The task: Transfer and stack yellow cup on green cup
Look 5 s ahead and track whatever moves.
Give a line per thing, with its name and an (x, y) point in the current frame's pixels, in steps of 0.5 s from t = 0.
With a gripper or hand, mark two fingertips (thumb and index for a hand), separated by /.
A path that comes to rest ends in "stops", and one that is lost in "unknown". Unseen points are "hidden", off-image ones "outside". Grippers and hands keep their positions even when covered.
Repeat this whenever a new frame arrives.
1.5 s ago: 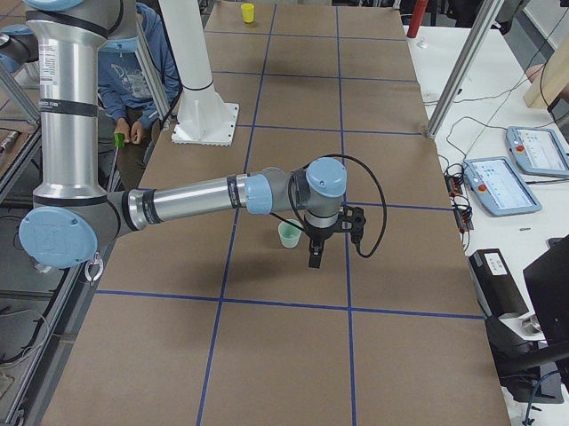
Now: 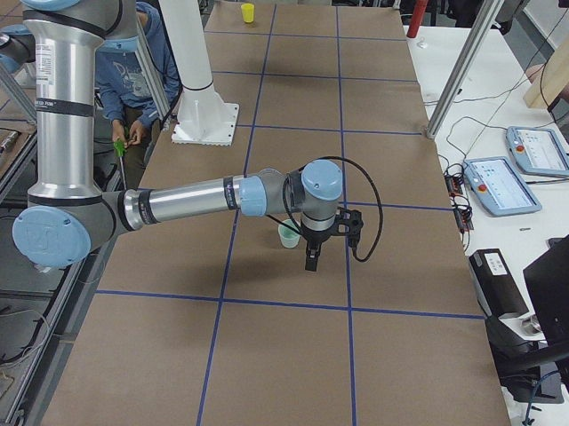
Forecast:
robot's left gripper: outside outside/(312, 2) outside/(312, 3) (313, 1)/(313, 7) (313, 11)/(319, 18) (304, 23)/(315, 30) (287, 24)/(301, 30) (263, 13)/(277, 16) (248, 15)/(262, 15) (242, 20)/(256, 20) (241, 21)/(255, 21)
robot's right gripper: (315, 238)/(311, 266) (316, 236)/(313, 265) (317, 235)/(314, 263) (317, 236)/(313, 264) (317, 235)/(314, 264) (319, 230)/(317, 258) (319, 224)/(319, 252) (318, 221)/(320, 249) (312, 224)/(313, 251) (308, 224)/(309, 251) (307, 220)/(309, 248)

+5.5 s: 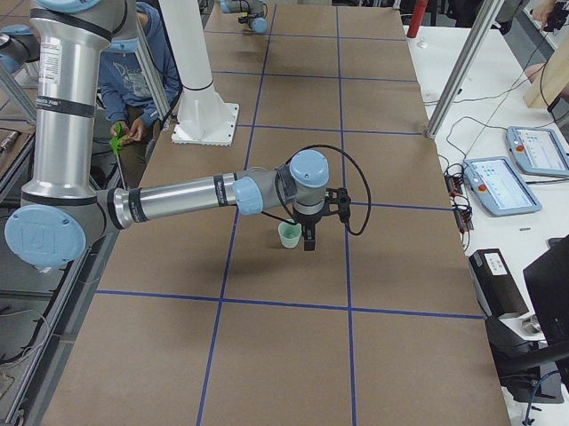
yellow cup: hidden hidden hidden hidden hidden hidden hidden hidden hidden (275, 9) (297, 18)
robot's left gripper: (237, 22)/(250, 21) (235, 20)/(248, 19) (232, 20)/(245, 19) (234, 3)/(243, 3) outside outside outside outside outside/(256, 5) (263, 5)/(271, 12) (284, 20)/(291, 27)

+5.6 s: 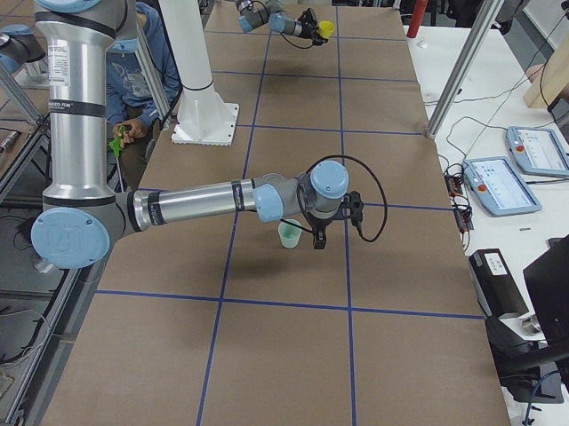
yellow cup: (325, 29) (330, 46) (335, 63) hidden hidden hidden hidden hidden hidden hidden hidden
robot's left gripper: (318, 36)/(322, 45) (332, 57)/(329, 65) (333, 75)/(326, 81) (340, 85)/(331, 90) (340, 90)/(329, 94) (333, 95)/(320, 98) (318, 100)/(303, 101) (313, 103)/(299, 104) (310, 104)/(296, 105) stops
robot's right gripper: (315, 215)/(316, 242) (326, 202)/(333, 229) (334, 184)/(343, 208) (341, 156)/(348, 180) (339, 133)/(344, 156) (335, 112)/(337, 134) (325, 103)/(327, 125) (317, 94)/(317, 116) (309, 88)/(309, 108) (308, 89)/(307, 109) (306, 92)/(305, 109)

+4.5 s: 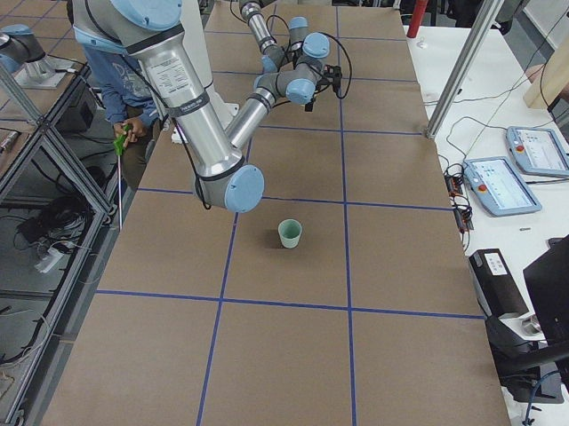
yellow cup: hidden hidden (303, 96) (302, 96) hidden hidden hidden (305, 195) (298, 209) (294, 219) (292, 225)
robot's left gripper: (309, 103)/(295, 104) (309, 103)/(294, 103) (307, 103)/(293, 103) (306, 103)/(291, 103) (309, 99)/(288, 99) (310, 98)/(290, 99) (315, 97)/(295, 98) stops
robot's right gripper: (308, 90)/(307, 109) (306, 92)/(305, 109) (304, 93)/(304, 102) (303, 95)/(302, 98) (303, 95)/(303, 96) (310, 103)/(310, 103) (320, 145)/(319, 146) (303, 196)/(302, 197) (291, 217)/(290, 218) (288, 225)/(288, 226) (286, 228)/(286, 229)

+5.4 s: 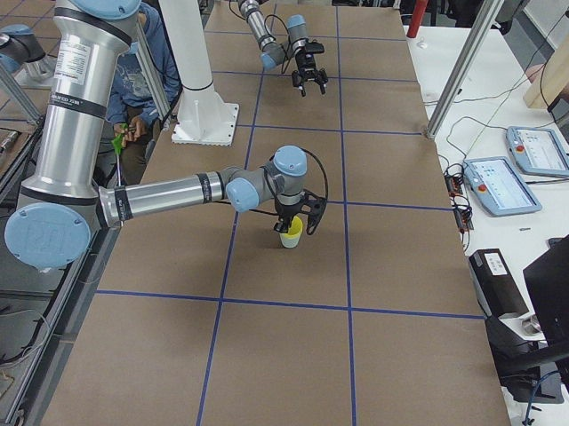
hand on the right: (129, 130)/(129, 138) (124, 64)/(116, 71) (123, 56)/(114, 61) (123, 55)/(115, 59) (123, 55)/(116, 57) (124, 54)/(117, 55) (124, 54)/(117, 54) (124, 54)/(117, 54) (123, 54)/(115, 55) stops
robot's left gripper: (319, 96)/(301, 98) (321, 95)/(304, 97) (342, 75)/(329, 81) (346, 35)/(341, 40) (333, 11)/(330, 17) outside/(321, 4) outside/(319, 3) outside/(318, 6) outside/(315, 6) outside/(314, 7) (313, 2)/(312, 9)
robot's right gripper: (287, 227)/(285, 230) (292, 215)/(282, 233) (302, 216)/(292, 240) (314, 224)/(306, 249) (320, 232)/(313, 258) (321, 237)/(315, 264) (319, 241)/(320, 268) (319, 239)/(321, 266) stops

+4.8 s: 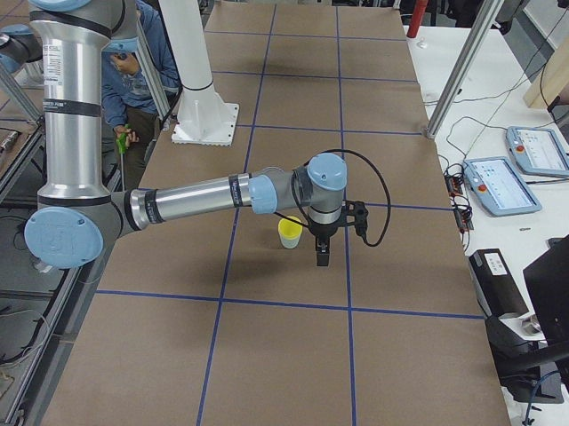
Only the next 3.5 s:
green-handled reacher tool: (124, 197) (124, 197) (124, 197) (125, 197) (128, 197) (121, 200) (105, 205) (88, 207)
hand on the left: (131, 133)/(126, 142) (131, 133)/(126, 142) (130, 133)/(126, 142) (127, 133)/(124, 141) (128, 134)/(124, 140) (122, 135)/(116, 143) (115, 136)/(108, 143) (111, 135)/(104, 140)
hand on the right: (122, 56)/(112, 57) (122, 56)/(112, 57) (125, 75)/(117, 78) (136, 128)/(132, 138) (136, 133)/(132, 142) (138, 135)/(138, 143) (139, 137)/(143, 144) (139, 139)/(142, 146)

